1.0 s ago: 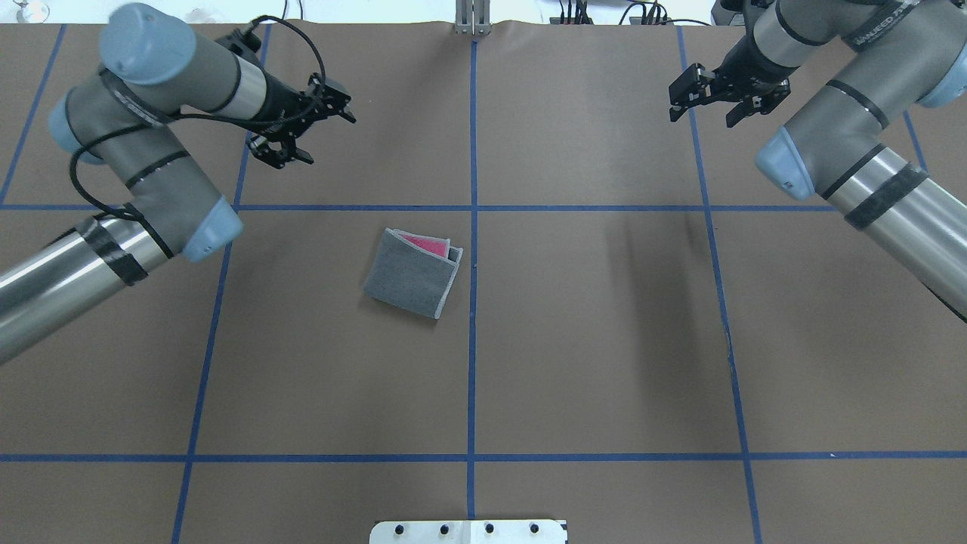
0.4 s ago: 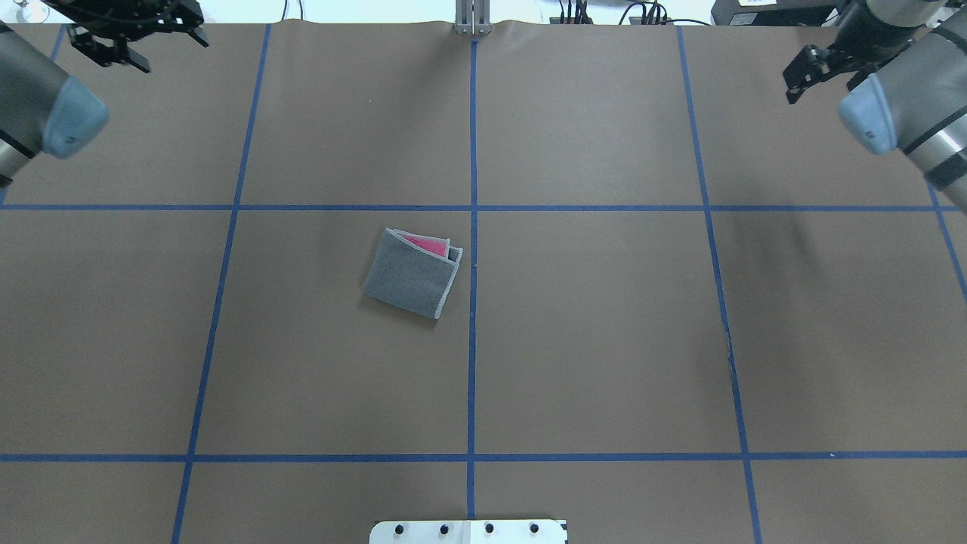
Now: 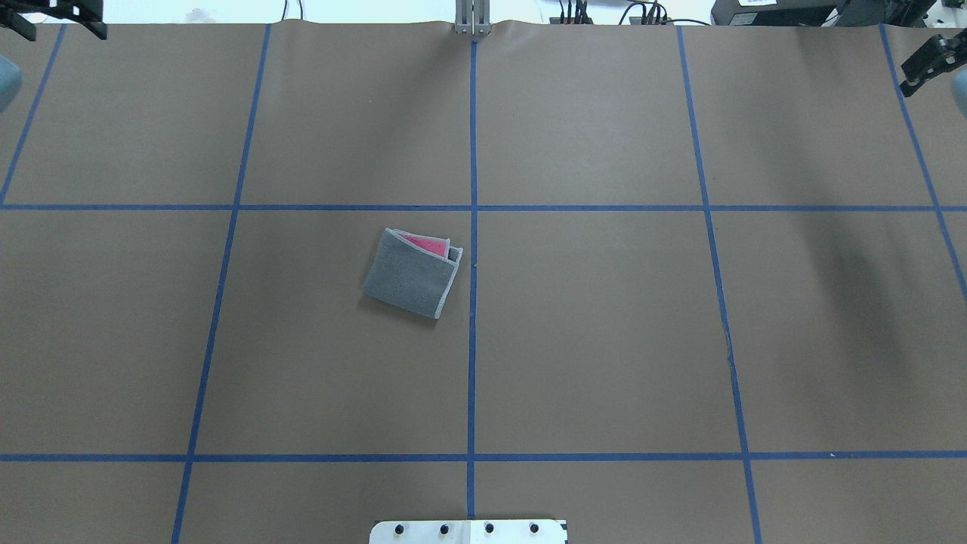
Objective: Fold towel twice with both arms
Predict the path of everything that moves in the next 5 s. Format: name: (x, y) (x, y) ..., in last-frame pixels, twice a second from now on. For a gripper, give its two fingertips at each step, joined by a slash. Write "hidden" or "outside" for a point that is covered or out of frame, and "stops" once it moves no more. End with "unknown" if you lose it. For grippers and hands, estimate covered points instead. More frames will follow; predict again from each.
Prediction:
robot's left gripper: (33, 40)/(98, 40) outside/(7, 89) outside outside outside outside outside stops
robot's right gripper: (913, 92)/outside outside outside outside outside outside outside outside outside outside outside

